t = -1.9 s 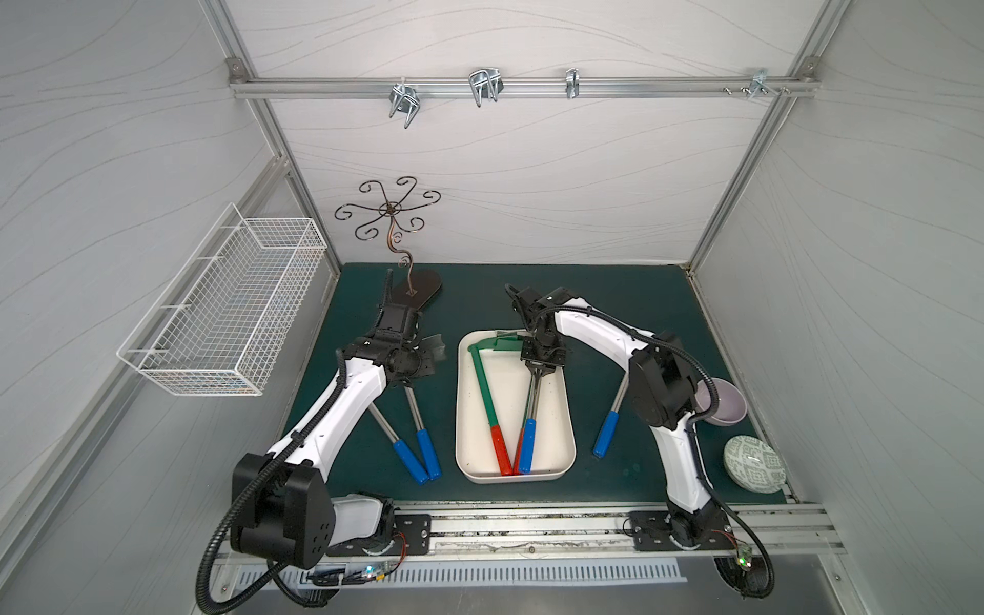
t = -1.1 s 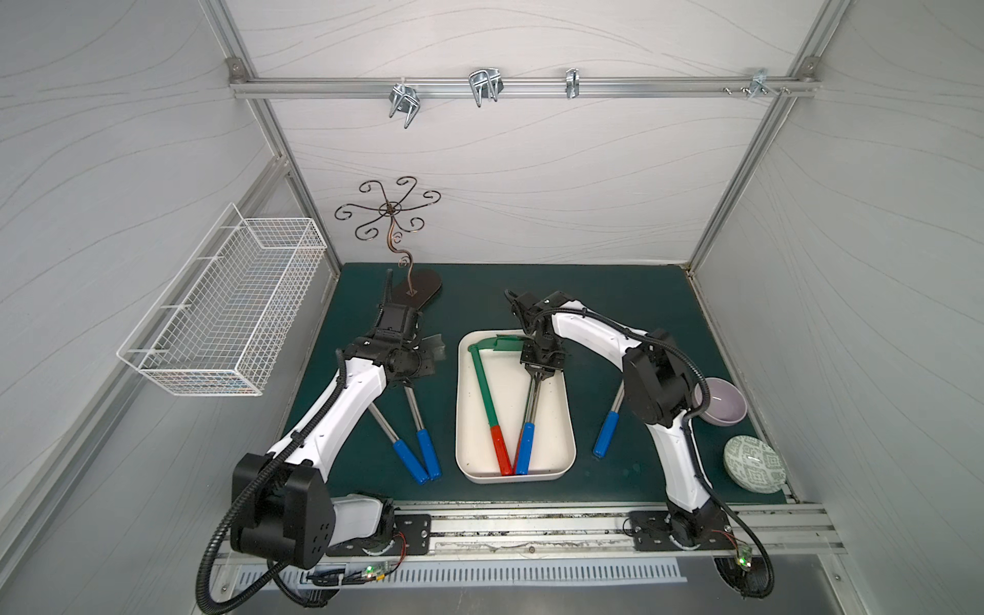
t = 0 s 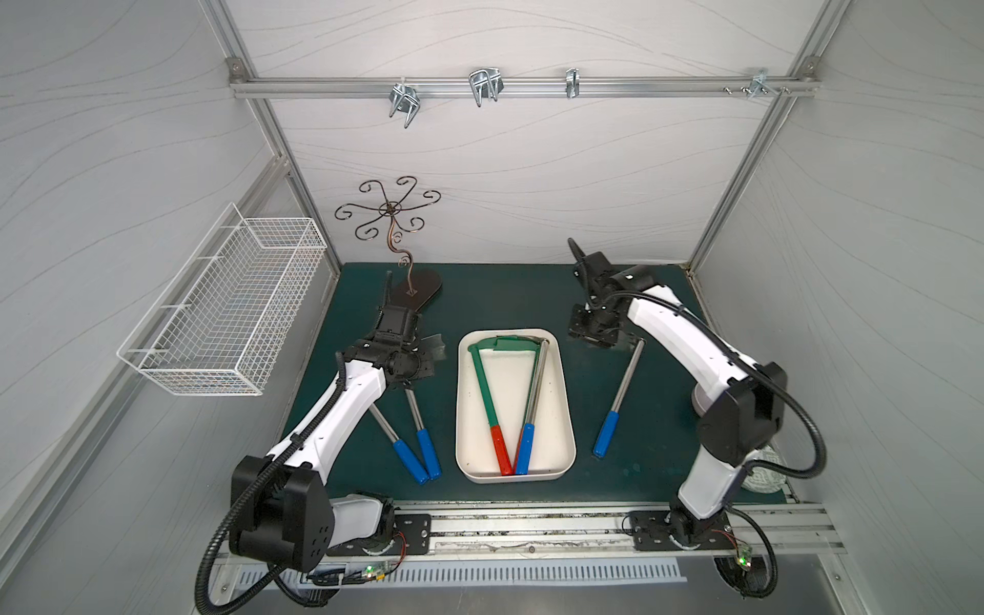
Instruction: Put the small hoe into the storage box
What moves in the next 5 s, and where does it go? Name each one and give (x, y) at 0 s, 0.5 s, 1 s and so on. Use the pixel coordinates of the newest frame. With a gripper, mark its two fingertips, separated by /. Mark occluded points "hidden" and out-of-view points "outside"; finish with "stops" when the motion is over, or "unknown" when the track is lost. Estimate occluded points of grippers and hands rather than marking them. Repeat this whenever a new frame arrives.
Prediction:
steel hoe with blue handle: (420, 406) (420, 406) (420, 406) (420, 406) (422, 401) (428, 386) (457, 388) (485, 390) (492, 392) stops
robot's left gripper: (410, 367)/(430, 365) (405, 380)/(426, 374) (400, 391)/(418, 384) (402, 391)/(415, 386) (409, 389)/(416, 386) (409, 362)/(416, 359) (465, 360)/(472, 359) (478, 365)/(485, 363) (479, 367)/(486, 365) (477, 363)/(484, 361) (476, 375)/(484, 373)
robot's right gripper: (572, 337)/(590, 342) (615, 362)/(633, 369) stops

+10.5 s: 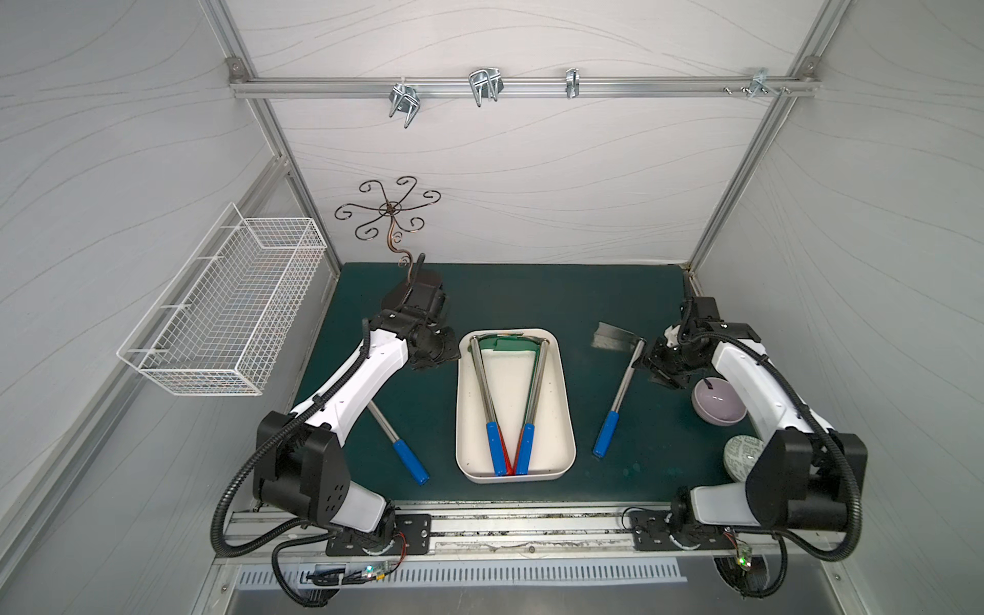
steel hoe with blue handle: (617, 389) (617, 389) (617, 389) (617, 389) (616, 387) (615, 384) (612, 385) (609, 386) (603, 400) (598, 399) (595, 395)
robot's left gripper: (437, 359)/(458, 353) (425, 374)/(445, 370) (427, 370)/(446, 365) (426, 371)/(446, 366) (426, 371)/(445, 366) (427, 371)/(446, 366) (426, 370)/(445, 365) (471, 366)/(493, 366) (567, 369)/(593, 376) (598, 385)/(622, 390) (609, 392)/(615, 393)
robot's right gripper: (636, 366)/(651, 377) (629, 362)/(643, 374) (628, 358)/(642, 370) (630, 351)/(644, 361) (631, 356)/(641, 364) (634, 357)/(640, 361) (629, 333)/(637, 335) (624, 334)/(632, 337) (615, 348)/(623, 351) stops

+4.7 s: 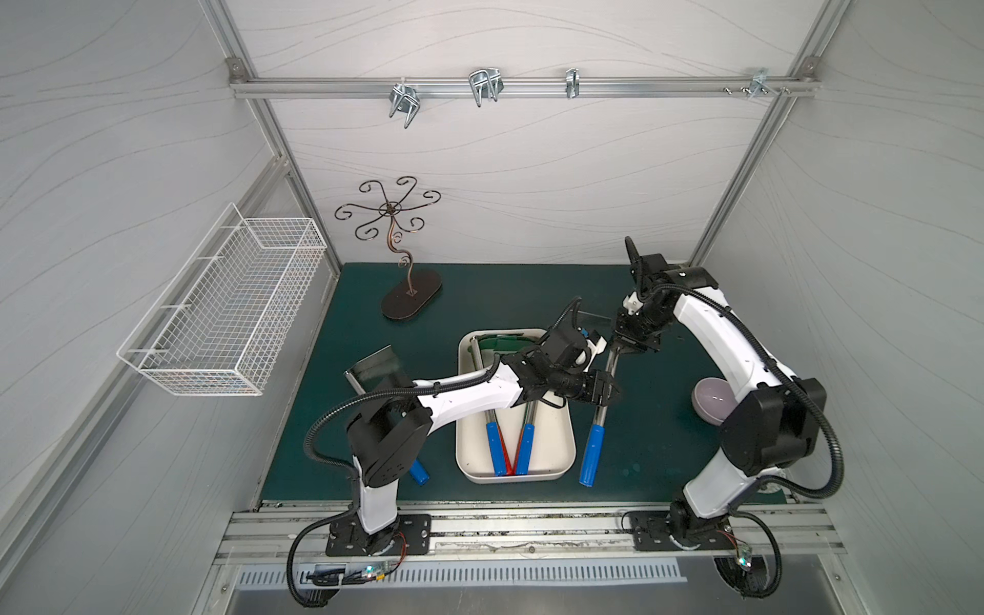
steel hoe with blue handle: (597, 398) (593, 392) (592, 391) (594, 389) (596, 384) (589, 385) (570, 400) (552, 402) (543, 393) (540, 389) (535, 394)
robot's left gripper: (602, 390)/(621, 394) (608, 392)/(615, 393) (609, 384)/(614, 383) (615, 379)/(620, 377) (610, 379)/(622, 374) (527, 340)/(553, 338) (423, 343)/(456, 337) (405, 351)/(437, 342) stops
robot's right gripper: (610, 347)/(618, 350) (612, 345)/(621, 350) (605, 330)/(615, 340) (599, 328)/(605, 337) (599, 329)/(603, 333) (601, 314)/(606, 318) (562, 336)/(568, 339) (549, 339)/(555, 342) (543, 332)/(550, 334) (542, 333)/(548, 335) (535, 340)/(541, 342)

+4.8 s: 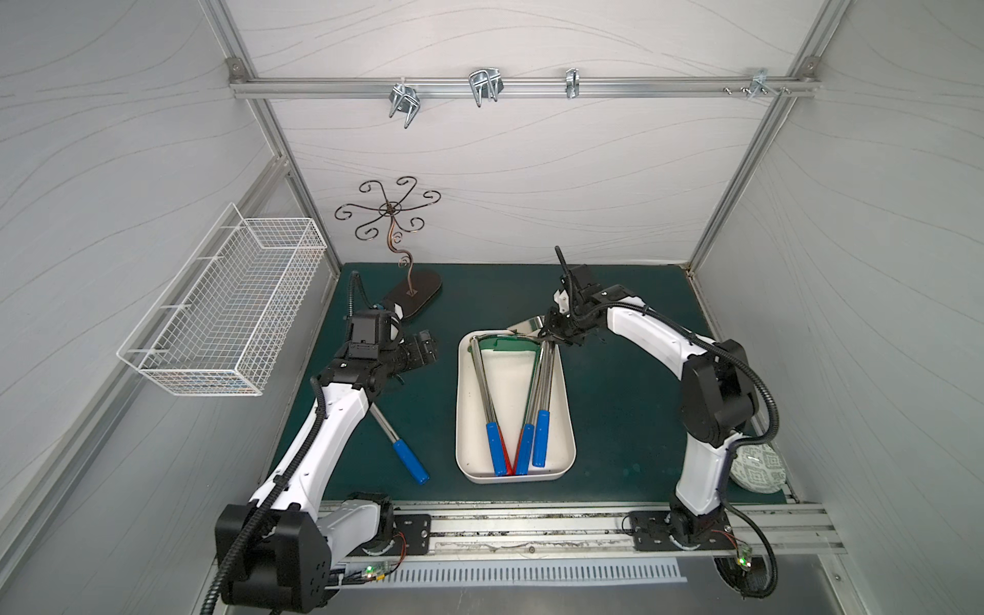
robot's left gripper: (405, 352)/(437, 343) (405, 352)/(437, 343) (405, 352)/(437, 343) (406, 352)/(437, 343) (406, 352)/(438, 343) (407, 353)/(438, 343) (406, 352)/(438, 343) (395, 360)/(429, 350) (355, 400)/(388, 378) (344, 419)/(369, 395) (351, 406)/(368, 389)
robot's right gripper: (540, 336)/(546, 338) (529, 341)/(535, 343) (527, 345)/(533, 348) (531, 343)/(544, 348) (537, 334)/(547, 337) (535, 338)/(541, 340) (537, 329)/(547, 332) (572, 320)/(584, 324) (591, 340)/(603, 344) (593, 346)/(605, 351) (598, 346)/(609, 350)

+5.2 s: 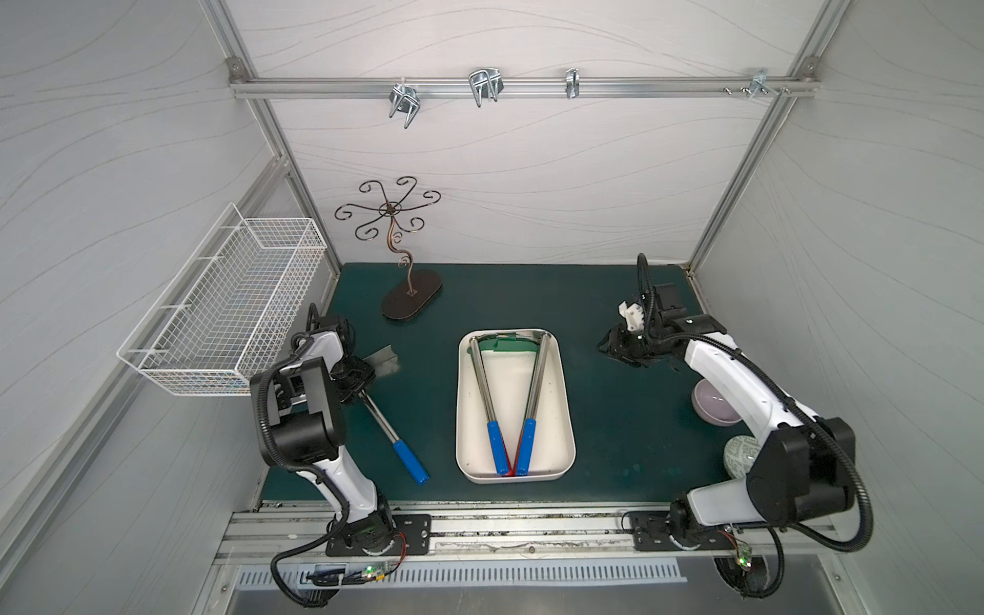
steel hoe with blue handle: (386, 415) (390, 411) (398, 403) (401, 407) (416, 408) (437, 406) (476, 405) (491, 396) (496, 394) (497, 386) (497, 381)
robot's left gripper: (352, 403)/(365, 389) (358, 397)/(365, 390) (361, 388)/(367, 382) (363, 387)/(370, 381) (379, 367)/(386, 362) (412, 369)/(419, 365) (452, 365)/(459, 361) (467, 356)/(474, 352) (468, 356)/(478, 350) (476, 345)/(486, 337) (483, 335)/(488, 330)
robot's right gripper: (598, 348)/(609, 353) (598, 350)/(609, 354) (598, 348)/(609, 353) (589, 352)/(600, 356) (558, 363)/(571, 365) (522, 380)/(536, 379) (487, 408)/(502, 404) (479, 416)/(495, 412) (483, 415)/(489, 413) (485, 401)/(489, 403) (481, 397)/(485, 399)

